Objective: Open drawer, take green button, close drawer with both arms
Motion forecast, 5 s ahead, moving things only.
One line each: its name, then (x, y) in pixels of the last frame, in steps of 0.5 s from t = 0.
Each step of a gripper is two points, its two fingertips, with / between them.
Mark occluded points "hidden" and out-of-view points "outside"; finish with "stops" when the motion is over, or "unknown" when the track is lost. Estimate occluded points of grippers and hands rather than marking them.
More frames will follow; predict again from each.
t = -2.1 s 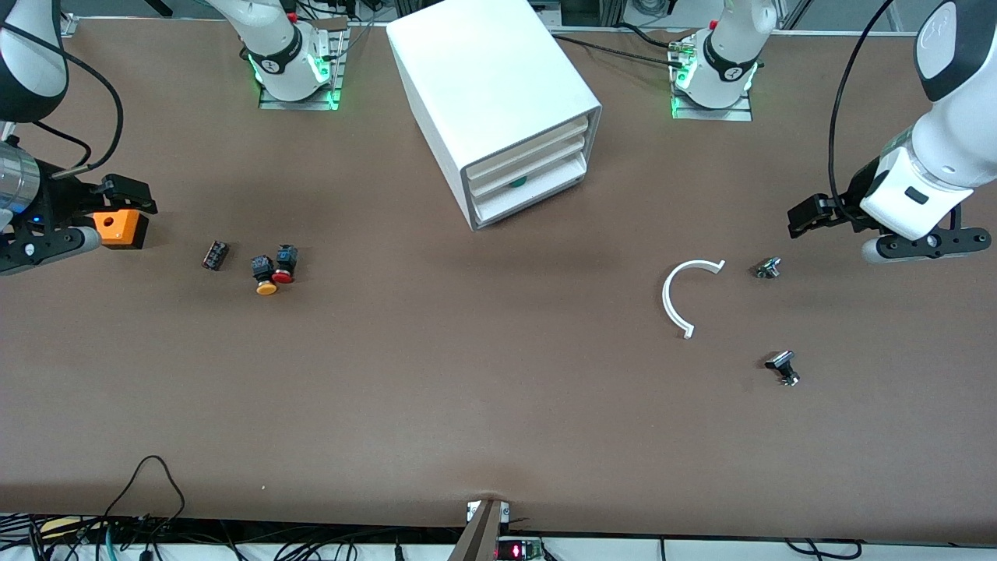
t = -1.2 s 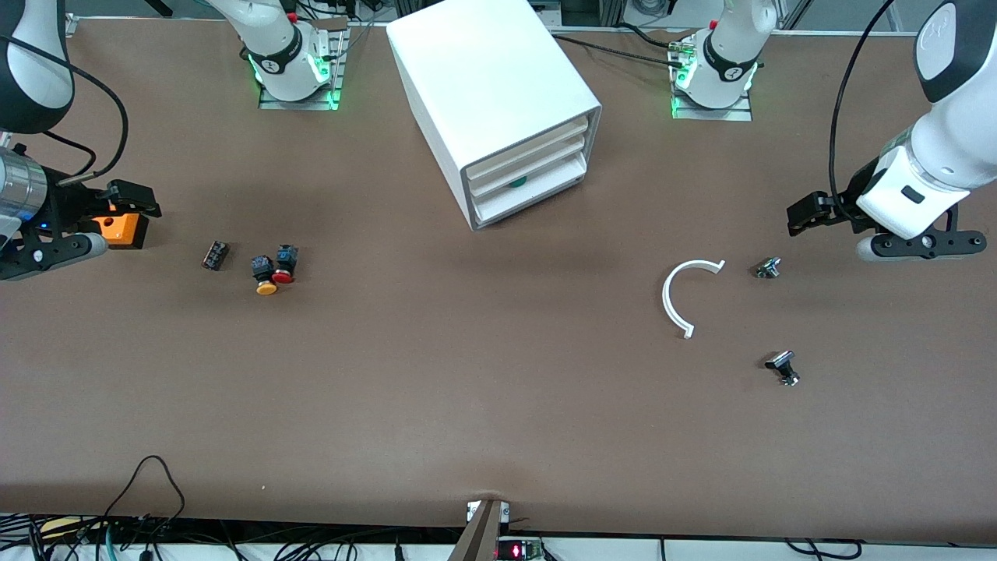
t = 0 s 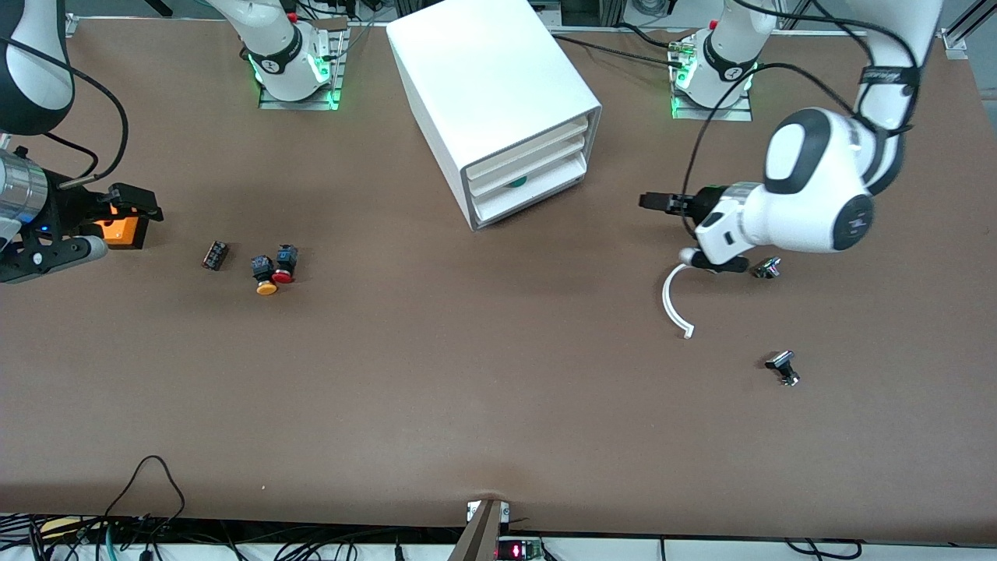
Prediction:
white drawer: (511, 159) (511, 159) (511, 159) (511, 159) (511, 159) (511, 159) (511, 159) (523, 177) (540, 201) (549, 214) (553, 220)
green push button: (516, 176) (516, 176) (516, 176) (516, 176) (516, 176) (516, 176) hidden (526, 192) (538, 216) (550, 228) (555, 237)
robot's left gripper: (639, 201)/(675, 207) (594, 193)/(624, 202) (565, 195)/(589, 206) (556, 197)/(575, 208) (547, 183)/(561, 197) (537, 175)/(544, 181) (537, 174)/(539, 176) (553, 199)/(555, 201) (568, 226)/(570, 227) (581, 239)/(583, 240) (588, 252)/(598, 258)
robot's right gripper: (103, 232)/(158, 216) (106, 231)/(161, 221) (116, 234)/(170, 225) (118, 236)/(172, 227) (119, 237)/(173, 228) (120, 238)/(174, 229) (122, 241)/(176, 232) (122, 246)/(176, 238) (114, 244)/(169, 240) (108, 241)/(164, 244) (144, 244)/(199, 242)

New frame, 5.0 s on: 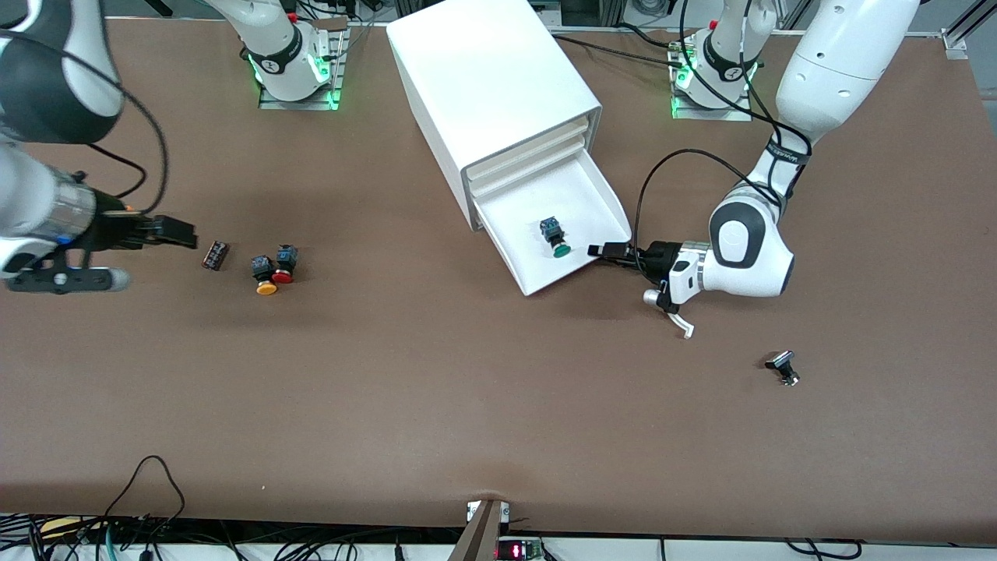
robot's left gripper: (588, 251)/(597, 257) (622, 266)/(640, 279) (704, 246)/(733, 262) (797, 217)/(845, 230) (857, 217)/(921, 226) (856, 228)/(920, 235) (847, 244)/(910, 247) stops
robot's right gripper: (138, 243)/(193, 243) (242, 239)/(296, 229) (366, 234)/(418, 220) (448, 236)/(498, 221) (510, 242)/(557, 228) (528, 244)/(571, 231) (532, 249)/(571, 236) (544, 245)/(565, 238) (541, 242)/(559, 236) (539, 229)/(560, 223) (473, 253)/(496, 244)

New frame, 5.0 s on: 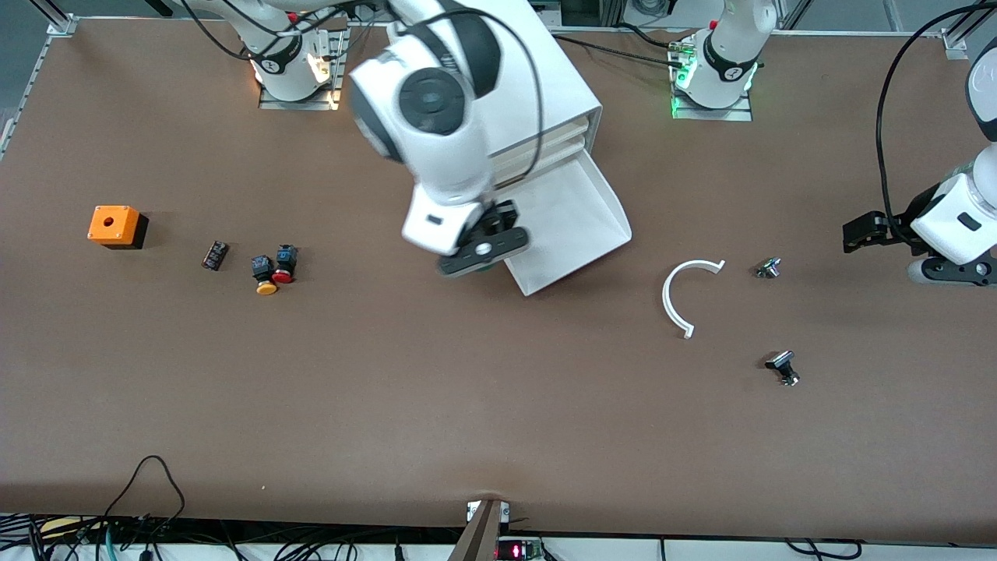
white drawer: (553, 220) (553, 220) (553, 220) (553, 220) (553, 220) (553, 220) (553, 220) (532, 189) (514, 162) stops
green push button: hidden hidden hidden (233, 334) (226, 319) (226, 313) stops
robot's left gripper: (846, 247)/(909, 250) (846, 248)/(908, 250) (826, 252)/(884, 256) (732, 277)/(779, 265) (638, 293)/(676, 272) (599, 300)/(633, 279) (577, 285)/(610, 264) (547, 252)/(580, 233) (526, 222)/(560, 204) (528, 218)/(562, 200) (606, 273)/(646, 255)
robot's right gripper: (465, 255)/(489, 247) (382, 292)/(406, 280) (266, 331)/(287, 316) (219, 340)/(237, 324) (221, 321)/(237, 308) (222, 317)/(237, 304) (208, 324)/(235, 301) (207, 331)/(241, 301) (188, 322)/(225, 290) (144, 291)/(189, 262) (107, 226)/(161, 208)

